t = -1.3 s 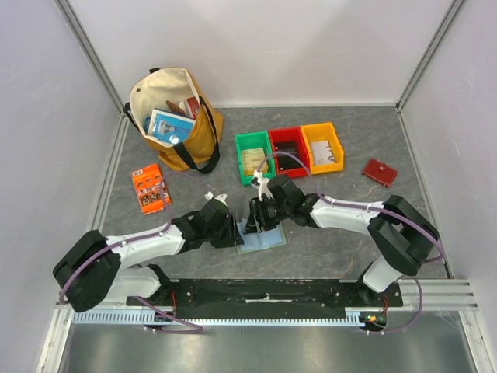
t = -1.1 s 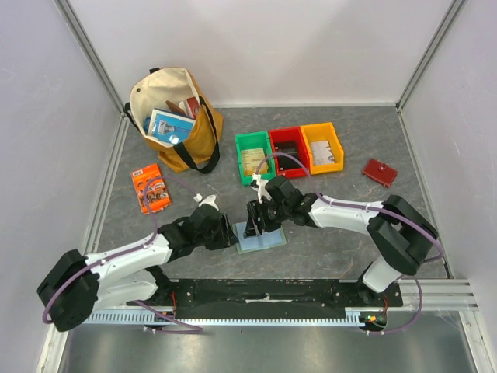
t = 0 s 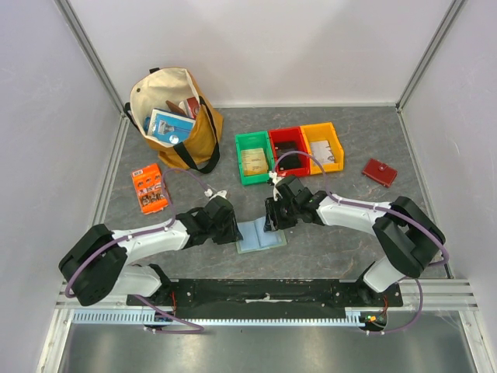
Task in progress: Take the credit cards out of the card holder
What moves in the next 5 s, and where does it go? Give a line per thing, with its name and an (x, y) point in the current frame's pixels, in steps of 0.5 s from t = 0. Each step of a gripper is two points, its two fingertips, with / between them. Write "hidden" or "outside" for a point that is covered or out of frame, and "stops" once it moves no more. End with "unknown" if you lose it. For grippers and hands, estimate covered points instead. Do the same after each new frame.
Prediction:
light green card holder: (261, 235) (262, 237) (262, 237) (263, 237) (264, 239) (265, 241) (279, 236) (291, 232) (295, 229) stops
robot's left gripper: (236, 238)/(241, 238) (239, 240)/(242, 239) (232, 237)/(243, 235) (234, 240)/(246, 237) (240, 241)/(245, 240) (241, 240)/(245, 239) (243, 238)/(245, 238) (241, 236)/(245, 235) (229, 234)/(245, 229) (213, 223)/(230, 216) (155, 198)/(176, 190)
robot's right gripper: (265, 230)/(273, 227) (255, 230)/(261, 229) (253, 232)/(263, 228) (267, 225)/(279, 221) (266, 229)/(269, 228) (254, 231)/(260, 230) (263, 230)/(268, 229) (282, 220)/(289, 218) (306, 216)/(317, 215) (305, 215)/(326, 213) (353, 177)/(382, 185)

